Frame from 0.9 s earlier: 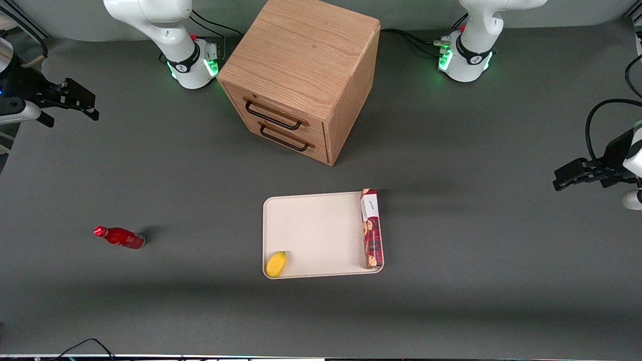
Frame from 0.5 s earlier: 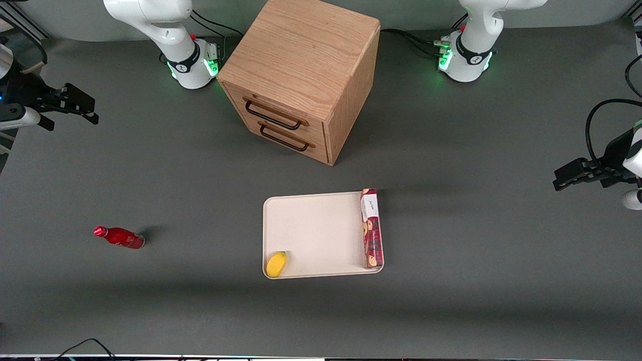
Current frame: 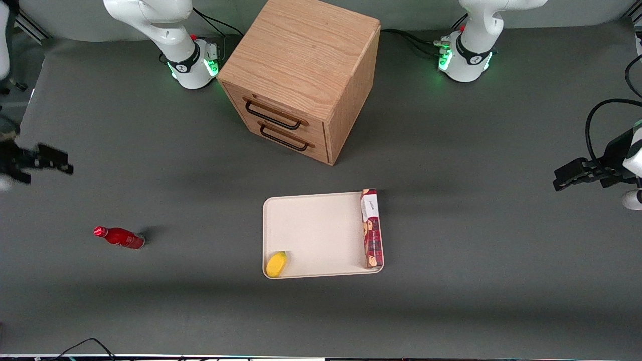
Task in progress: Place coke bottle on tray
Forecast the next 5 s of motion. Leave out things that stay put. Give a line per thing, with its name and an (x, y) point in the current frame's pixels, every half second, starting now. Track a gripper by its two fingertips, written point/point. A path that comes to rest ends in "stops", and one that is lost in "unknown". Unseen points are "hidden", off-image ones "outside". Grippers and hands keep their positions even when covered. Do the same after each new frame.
gripper: (33, 181)/(72, 173) (74, 243)/(108, 235) (90, 242)/(120, 236) (92, 229)/(114, 225) (103, 228)/(105, 227) (100, 229)/(108, 227) (75, 227)/(106, 220) (63, 158)/(101, 153) (63, 101)/(104, 97) (50, 176)/(89, 171) (73, 241)/(108, 235)

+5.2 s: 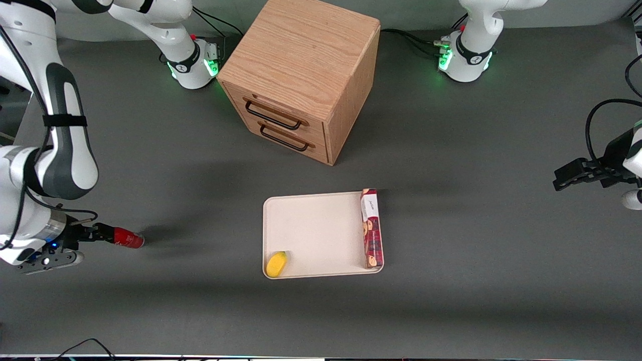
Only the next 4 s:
red coke bottle: (121, 238) (121, 238) (121, 238) (113, 236) (107, 217) (180, 196) (243, 197) (257, 203) (271, 210)
gripper: (78, 247)/(111, 240) (93, 240)/(123, 234) (95, 234)/(110, 231) (95, 233)/(106, 231) (62, 210)/(76, 206) (166, 176)/(179, 176) (244, 196)/(255, 199) (259, 203)/(271, 207) (220, 191)/(254, 199)

